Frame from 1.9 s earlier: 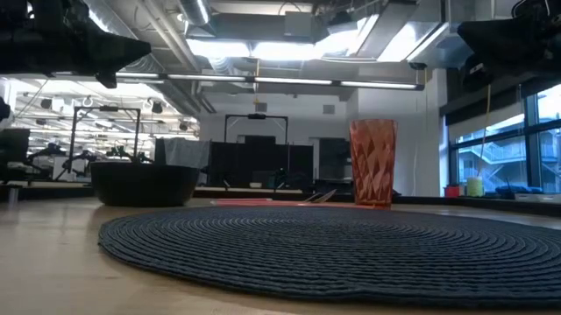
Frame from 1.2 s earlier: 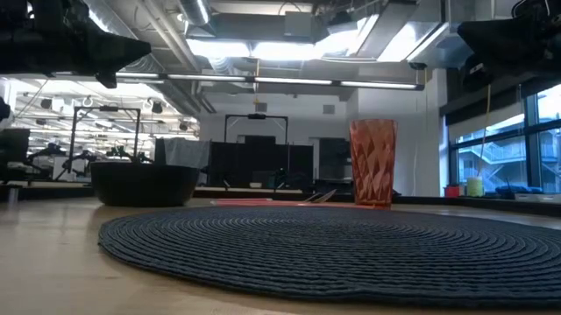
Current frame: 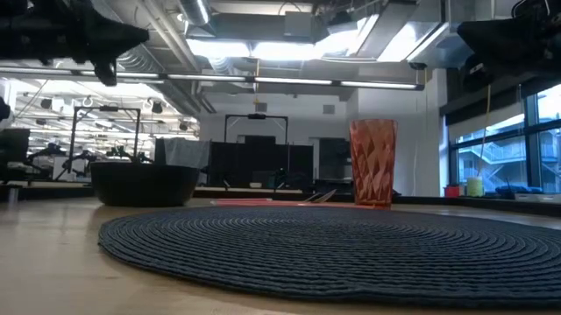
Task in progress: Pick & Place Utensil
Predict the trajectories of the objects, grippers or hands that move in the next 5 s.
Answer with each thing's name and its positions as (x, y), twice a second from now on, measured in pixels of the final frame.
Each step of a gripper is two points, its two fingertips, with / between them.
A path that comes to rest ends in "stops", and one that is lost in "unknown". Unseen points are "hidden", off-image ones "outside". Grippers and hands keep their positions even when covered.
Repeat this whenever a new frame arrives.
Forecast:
black bowl: (146, 184) (146, 184) (146, 184) (146, 184) (146, 184) (146, 184) (153, 173) (193, 117) (274, 100) (348, 149) (347, 172)
robot's left gripper: (149, 34)/(149, 33) (167, 69)/(166, 69) (153, 129)/(152, 128) (145, 149)/(138, 147) (143, 173)/(134, 176) (146, 173)/(141, 177) (135, 174)/(135, 174) (188, 96)/(187, 96) (267, 65)/(267, 65) (315, 140)/(315, 140) (311, 146)/(311, 146)
robot's right gripper: (467, 18)/(465, 20) (456, 38)/(455, 39) (453, 41)/(451, 42) (453, 40)/(452, 42) (454, 40)/(452, 42) (457, 36)/(456, 38) stops

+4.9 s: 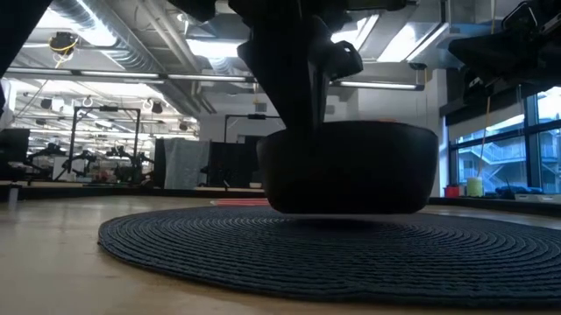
black bowl: (348, 170) (345, 182) (344, 189) stops
robot's left gripper: (312, 145)/(311, 145) (311, 158)/(309, 158) (303, 151)/(290, 150) outside outside (190, 8)/(190, 8) outside (152, 23)/(152, 23) (158, 42)/(158, 42) (151, 15)/(151, 15) (154, 27)/(154, 27)
robot's right gripper: (457, 37)/(456, 39) (457, 37)/(456, 39) (457, 37)/(456, 39) (459, 39)/(457, 41) (459, 41)/(457, 42) (465, 36)/(463, 38) (465, 36)/(463, 37) (465, 35)/(463, 36) (454, 30)/(453, 30) (401, 21)/(401, 21) (392, 15)/(392, 16)

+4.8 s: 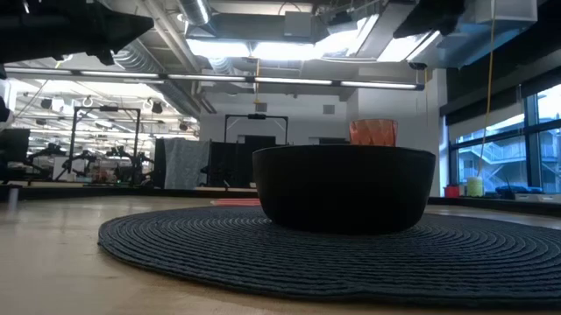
pink faceted cup: (373, 164) (373, 164) (373, 164) (373, 164) (373, 164) (376, 163) (381, 163) (397, 135) (420, 88) (436, 56) (427, 85)
robot's left gripper: (153, 22)/(153, 21) (155, 32)/(155, 32) (156, 33)/(156, 33) (157, 37)/(157, 37) (157, 37)/(157, 37) (157, 37)/(157, 37) (157, 37)/(157, 37) (157, 37)/(157, 37) (157, 38)/(157, 38) (158, 44)/(158, 44) (158, 47)/(158, 46)
robot's right gripper: (397, 26)/(397, 27) (386, 36)/(385, 36) (385, 67)/(384, 67) (391, 88)/(383, 90) (392, 114)/(382, 115) (393, 133)/(384, 133) (390, 136)/(386, 135) (390, 99)/(390, 99) (441, 27)/(440, 27) (464, 5)/(463, 6) (447, 30)/(446, 31)

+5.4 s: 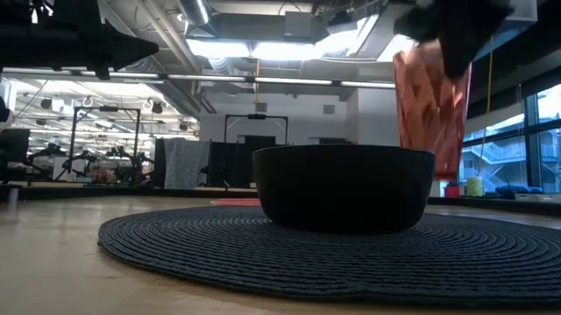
pink faceted cup: (432, 110) (419, 151) stops
robot's left gripper: (158, 47)/(158, 47) (158, 47)/(158, 47) (158, 47)/(158, 47) (158, 47)/(158, 47) (158, 51)/(158, 50) (159, 51)/(159, 51) (159, 52)/(159, 52) (158, 54)/(158, 54) (159, 58)/(159, 58) (184, 66)/(184, 66) (232, 152)/(232, 152)
robot's right gripper: (453, 70)/(452, 71) (437, 109)/(435, 109) (443, 109)/(435, 111) (443, 92)/(428, 97) outside outside outside (449, 15)/(449, 15) (453, 20)/(453, 21) (443, 34)/(443, 34) (434, 43)/(434, 44)

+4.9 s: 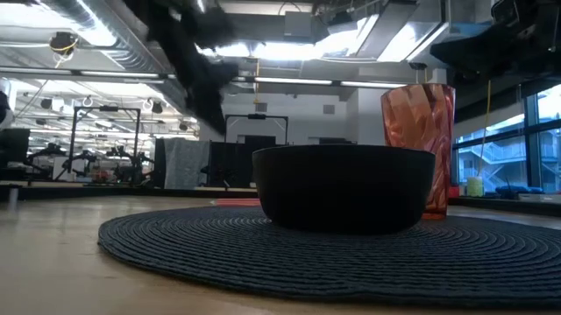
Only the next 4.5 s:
pink plastic knife: (256, 202) (256, 202) (256, 202) (256, 202) (256, 202) (249, 194) (258, 123) (273, 38) (265, 52) (266, 32)
robot's left gripper: (226, 136)/(226, 136) (264, 163)/(265, 163) (273, 177)/(269, 177) (265, 199)/(260, 201) (255, 215)/(250, 217) (251, 206)/(251, 206) (250, 108)/(250, 108) (242, 36)/(242, 36) (233, 37)/(233, 37) (227, 10)/(227, 10)
robot's right gripper: (434, 43)/(434, 43) (434, 40)/(434, 40) (435, 31)/(434, 32) (434, 45)/(433, 46) (434, 55)/(434, 55) (434, 56)/(434, 57) (437, 61)/(437, 62) (435, 62)/(434, 63) (389, 35)/(388, 37) (304, 3)/(304, 16)

